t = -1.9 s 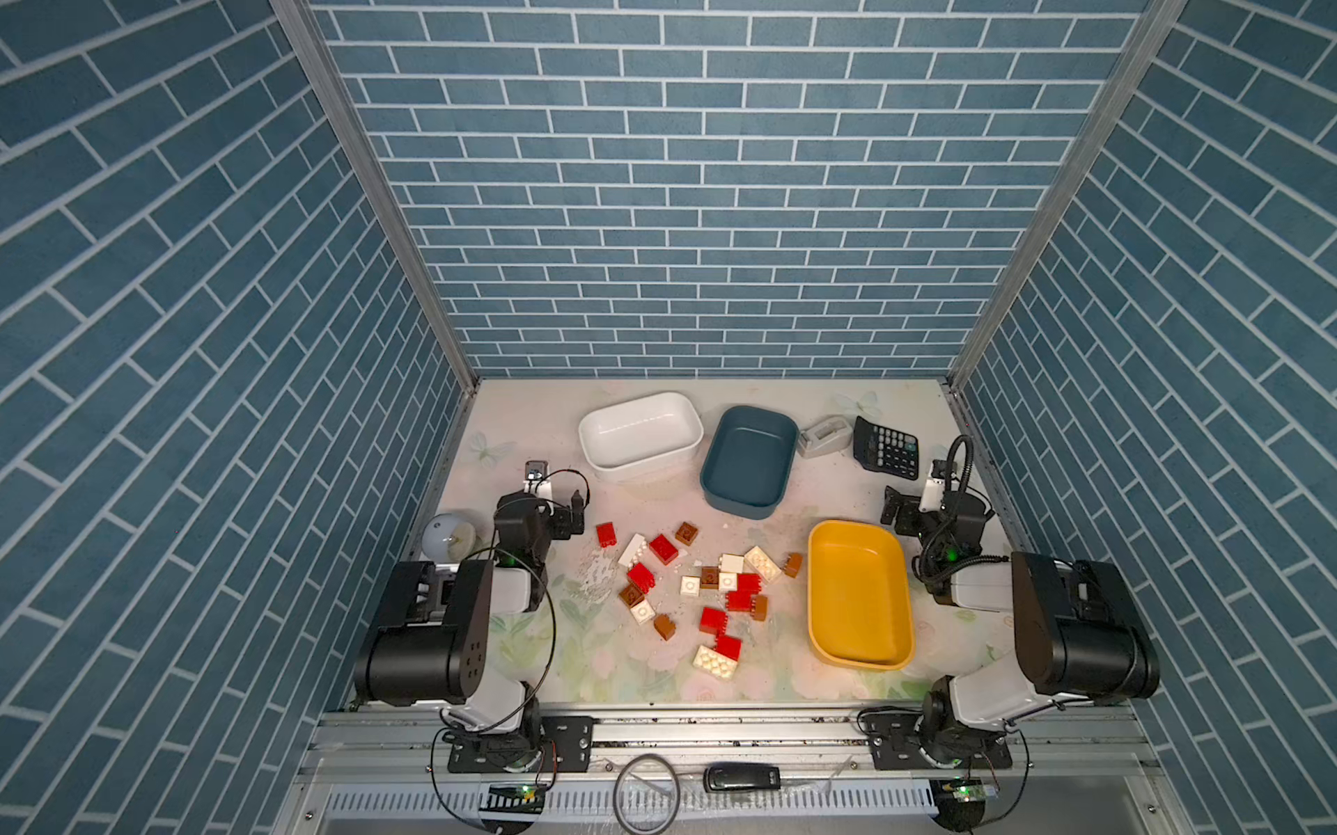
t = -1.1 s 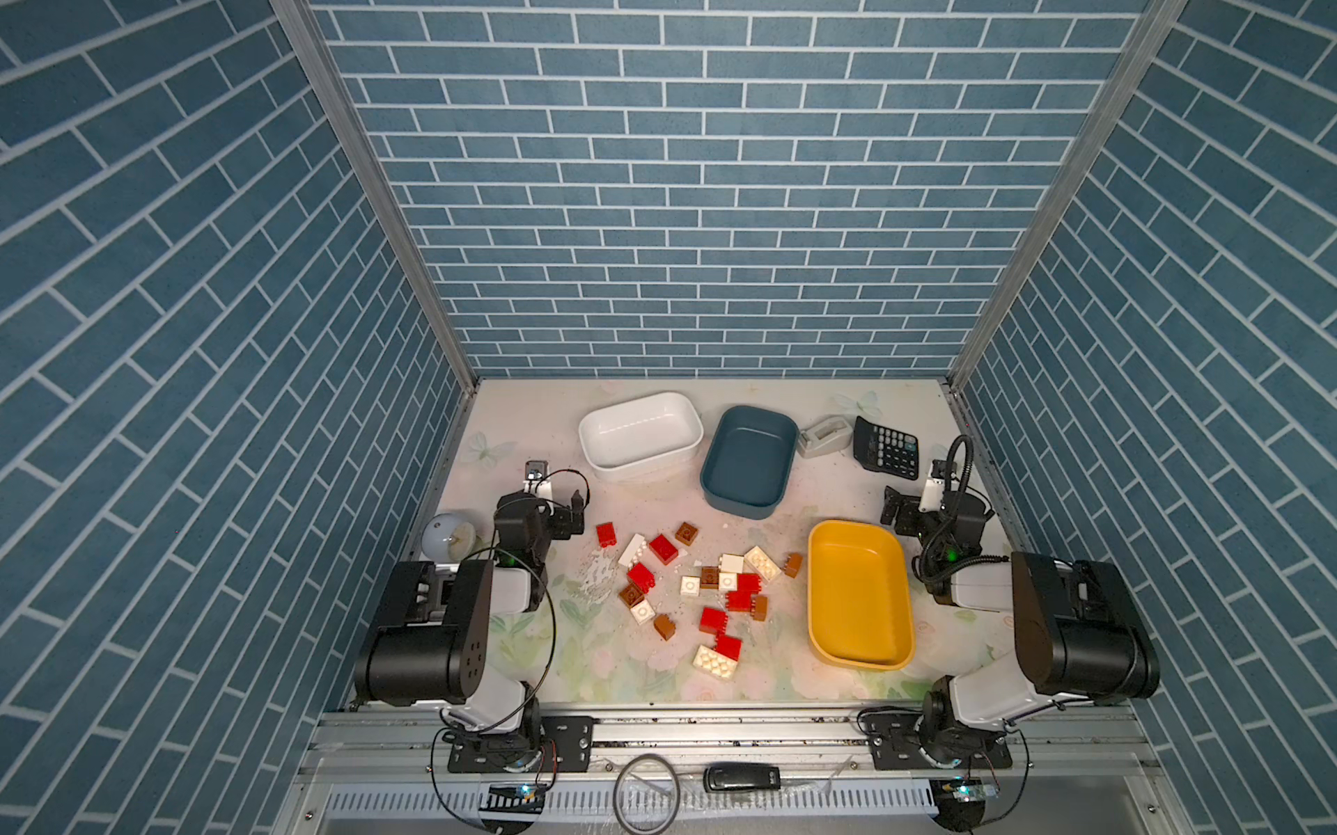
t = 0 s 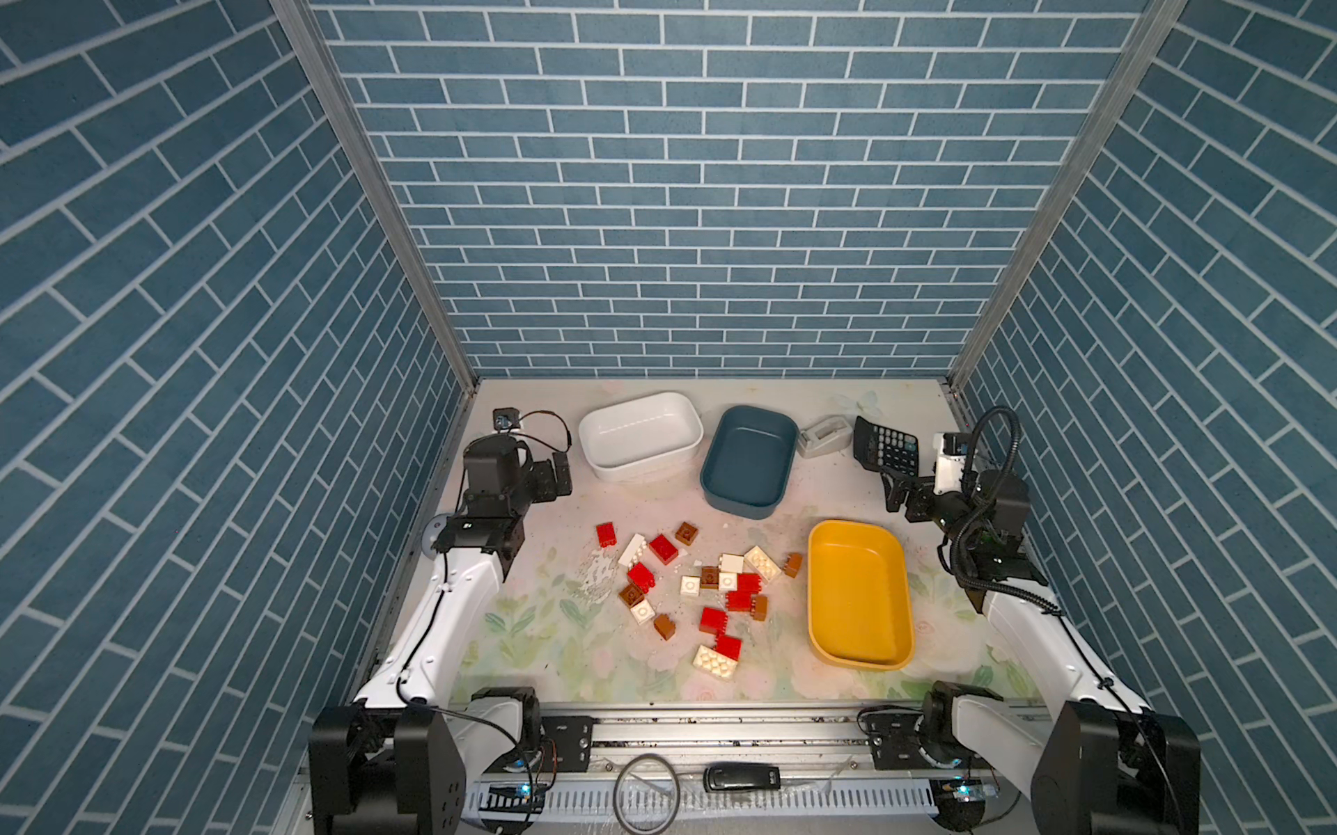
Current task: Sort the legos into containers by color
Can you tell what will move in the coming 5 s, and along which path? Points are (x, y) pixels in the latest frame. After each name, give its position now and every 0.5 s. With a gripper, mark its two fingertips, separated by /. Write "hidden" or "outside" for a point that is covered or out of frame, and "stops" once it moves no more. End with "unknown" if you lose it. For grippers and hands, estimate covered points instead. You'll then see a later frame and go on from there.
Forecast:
red lego brick: (606, 534) (606, 534) (606, 534) hidden hidden hidden (610, 449) hidden hidden (610, 449) (610, 449)
robot's left gripper: (506, 462)/(563, 456) (557, 519)/(608, 514) (575, 539)/(615, 532) (589, 539)/(615, 533) (596, 522)/(612, 519) (593, 436)/(610, 435) (591, 437)/(617, 436) (580, 454)/(620, 452) (597, 529)/(636, 532) (621, 551)/(644, 554) (629, 549)/(640, 551)
robot's right gripper: (883, 469)/(933, 466) (845, 500)/(881, 491) (807, 523)/(837, 506) (786, 528)/(815, 507) (786, 523)/(816, 503) (779, 506)/(808, 487) (779, 504)/(808, 485) (779, 507)/(808, 489) (778, 508)/(807, 491) (779, 514)/(808, 497) (780, 518)/(810, 502)

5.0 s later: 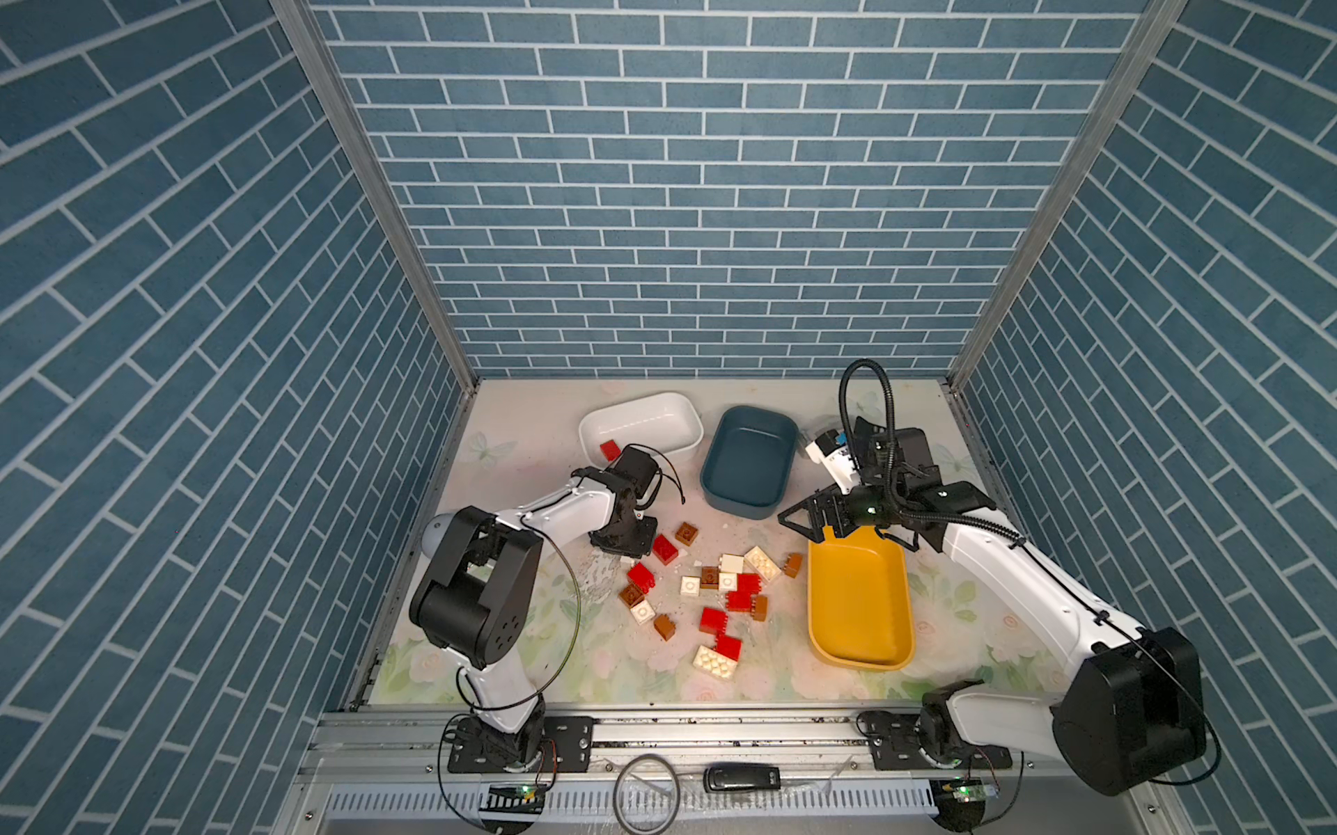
red lego brick: (641, 576) (641, 576) (641, 576) (641, 576) (641, 576) (641, 576) (641, 576) (644, 577) (656, 565) (673, 543) (683, 530)
robot's left gripper: (629, 549)/(640, 551) (668, 455)/(679, 455) (724, 445)/(734, 445) (724, 430)/(752, 432) (666, 470)/(705, 470) (604, 571)/(642, 556) (624, 579)/(653, 562) (631, 573)/(654, 561) (634, 577)/(656, 569) (639, 570)/(657, 566) (710, 493)/(728, 494)
robot's right gripper: (780, 518)/(810, 502) (783, 507)/(815, 490) (792, 488)/(828, 472) (796, 488)/(833, 473) (795, 496)/(830, 482) (784, 509)/(814, 493) (782, 517)/(812, 501) (783, 520)/(812, 505) (783, 524)/(812, 509) (784, 525)/(814, 510) (810, 506)/(843, 497)

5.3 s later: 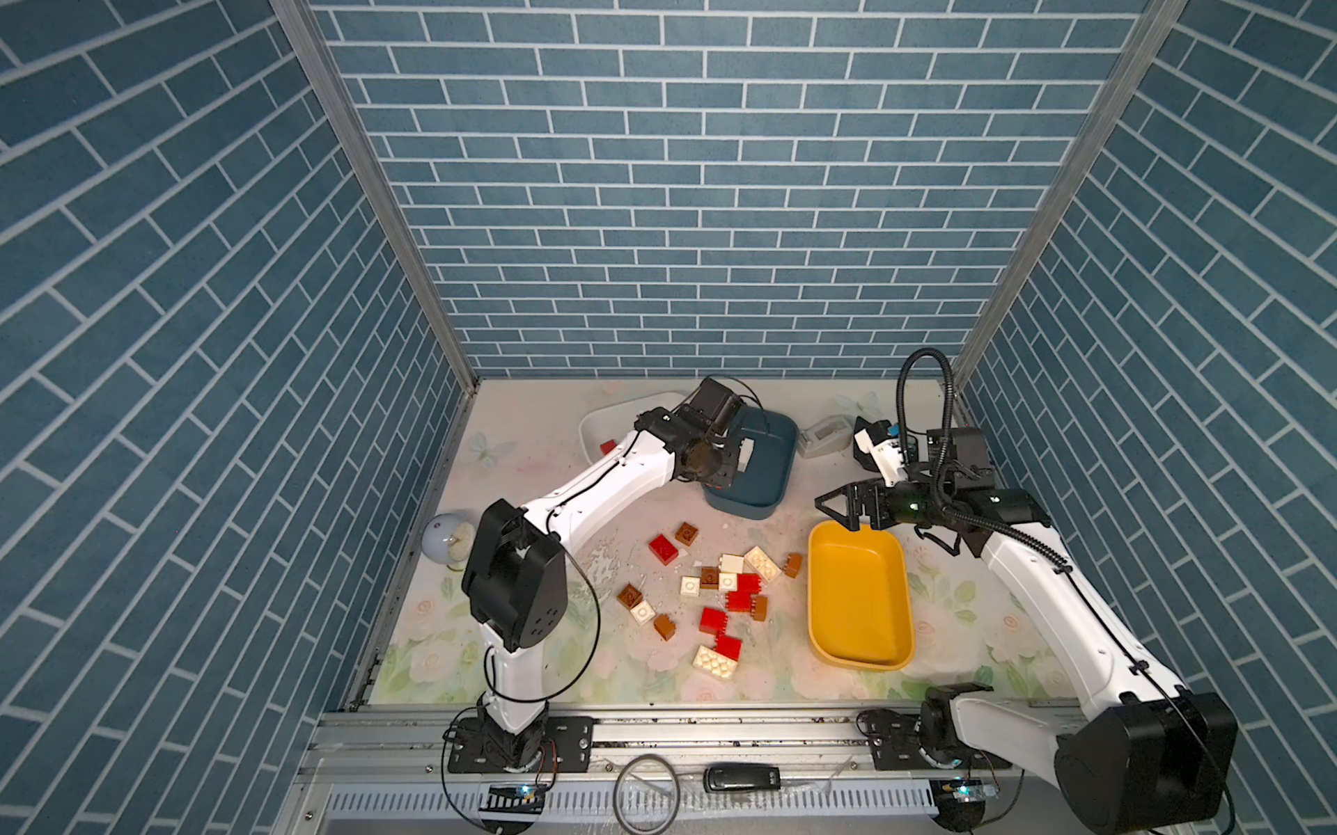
brown lego brick: (629, 595) (629, 595) (629, 595) (629, 595) (629, 595) (629, 595) hidden hidden hidden hidden (827, 553)
robot's left gripper: (708, 466)/(725, 469) (634, 436)/(649, 440) (616, 431)/(646, 435) (601, 450)/(642, 448) (600, 561)/(642, 549) (607, 602)/(638, 578) (624, 597)/(638, 586) (681, 510)/(699, 506) (785, 517)/(802, 520) (821, 536)/(845, 543) (756, 496)/(796, 508)
robot's right gripper: (818, 502)/(852, 494) (816, 505)/(848, 497) (797, 503)/(825, 494) (794, 496)/(821, 486) (788, 496)/(814, 487) (785, 497)/(810, 488) (786, 503)/(812, 496) (802, 500)/(829, 494) (838, 508)/(877, 505) (858, 524)/(905, 523) (850, 523)/(892, 522)

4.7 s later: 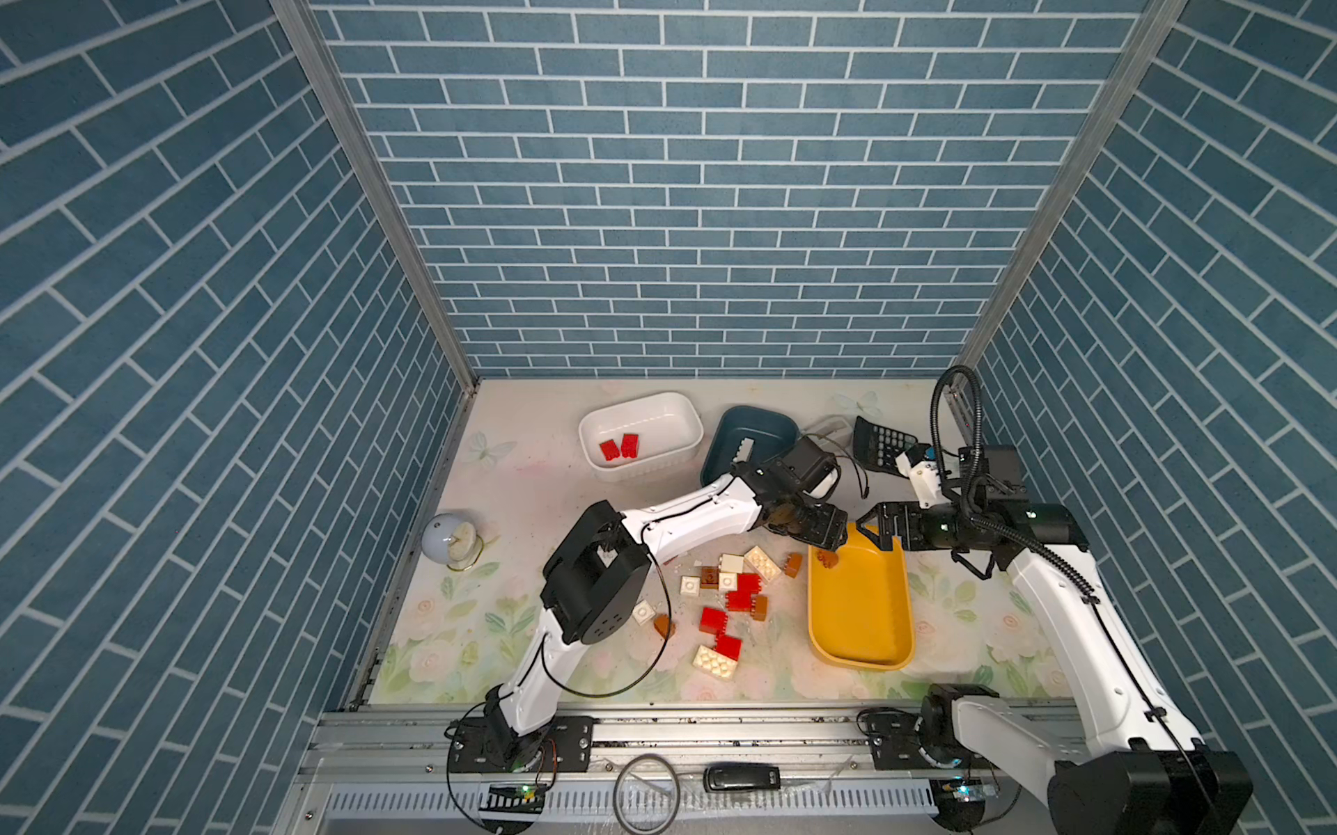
red lego brick: hidden (662, 547) (662, 547) hidden (664, 549) (662, 541) hidden hidden (648, 451) hidden hidden
robot's left gripper: (810, 527)/(844, 538) (696, 506)/(738, 512) (644, 549)/(681, 540) (650, 550)/(681, 541) (653, 549)/(674, 542) (656, 528)/(672, 525) (628, 443)/(644, 443) (639, 437)/(653, 438) (629, 436)/(660, 438) (646, 484)/(682, 485) (669, 509)/(702, 518)
robot's right gripper: (860, 525)/(906, 524) (844, 517)/(883, 514) (839, 517)/(875, 513) (839, 517)/(876, 514) (838, 517)/(874, 513) (836, 516)/(872, 513) (830, 494)/(861, 492) (826, 492)/(857, 491) (826, 493)/(857, 493) (825, 494)/(856, 494) (823, 509)/(853, 509)

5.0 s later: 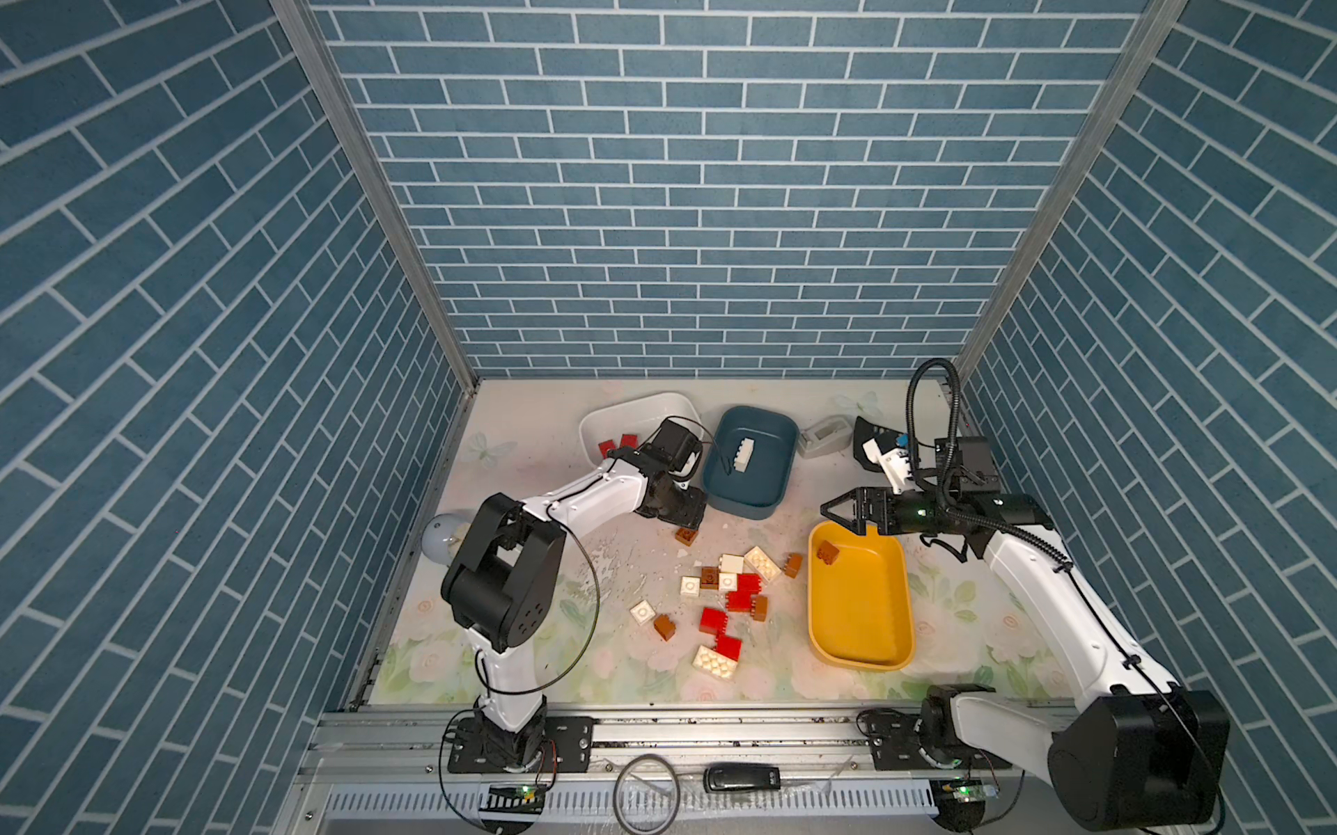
brown lego brick: (685, 532) (685, 532) hidden hidden hidden hidden (819, 572) stops
robot's left gripper: (669, 509)/(702, 518) (674, 521)/(699, 534) (680, 527)/(697, 537) (685, 524)/(699, 532) (771, 497)/(786, 504) (822, 540)/(837, 547) (795, 519)/(831, 539) (666, 539)/(709, 552) (616, 594)/(656, 584) (625, 611)/(653, 597) (632, 616)/(651, 607)
robot's right gripper: (823, 509)/(853, 509) (822, 519)/(852, 520) (822, 520)/(853, 520) (823, 523)/(854, 523) (846, 512)/(880, 517) (864, 502)/(903, 510) (865, 506)/(902, 512) (841, 514)/(871, 515) (806, 524)/(832, 520) stops

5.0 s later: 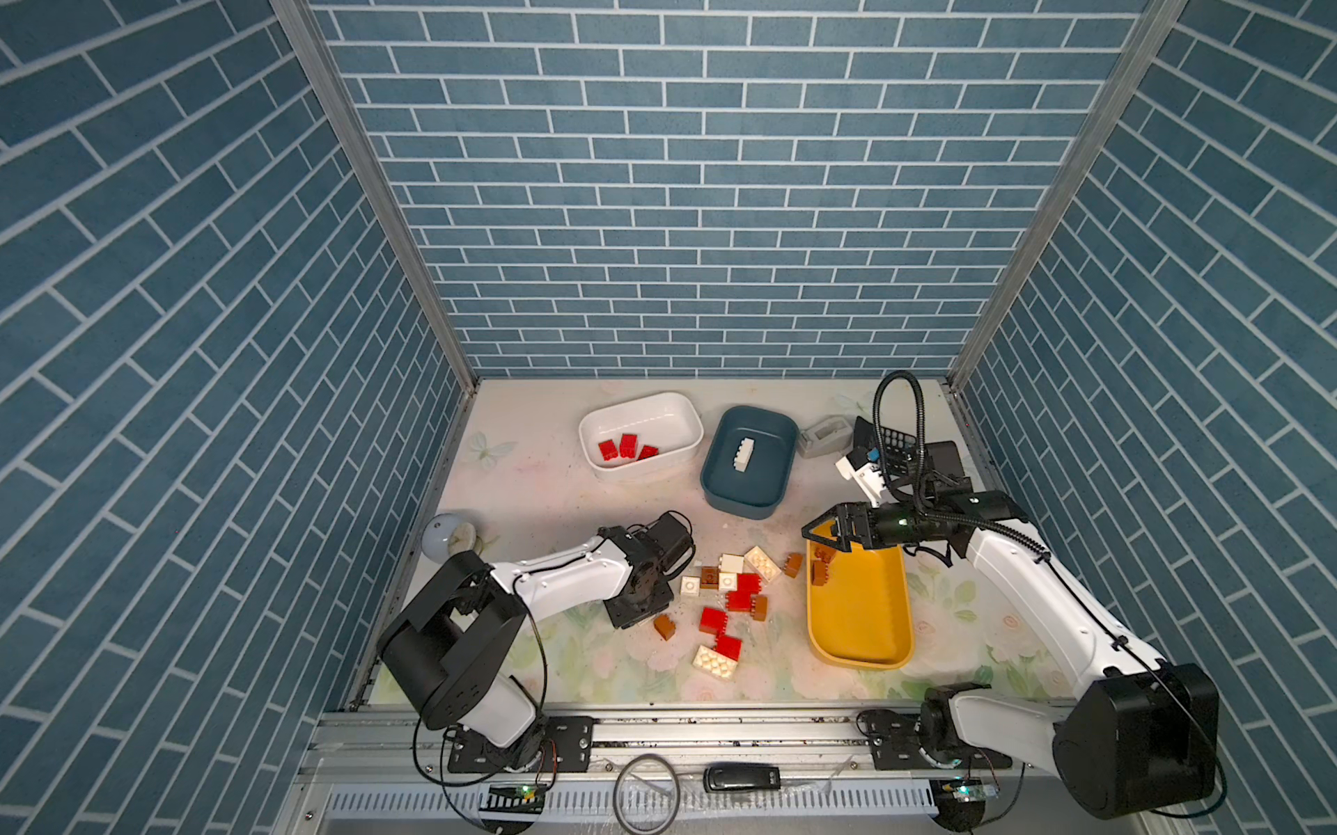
robot's left gripper: (632, 616)/(651, 607) (639, 581)/(656, 575) (698, 482)/(714, 483) (727, 455)/(743, 458) (706, 450)/(741, 458) (668, 523)/(710, 529) (637, 606)/(677, 599) (648, 626)/(678, 614) (660, 628)/(673, 623) (707, 547)/(721, 546) (794, 540)/(806, 542)
robot's right gripper: (804, 532)/(832, 531) (805, 533)/(833, 533) (805, 519)/(834, 517) (806, 517)/(837, 514) (809, 518)/(841, 514) (808, 521)/(838, 517) (806, 528)/(835, 526) (805, 534)/(834, 533) (805, 545)/(834, 544) (813, 530)/(844, 529) (848, 519)/(883, 526)

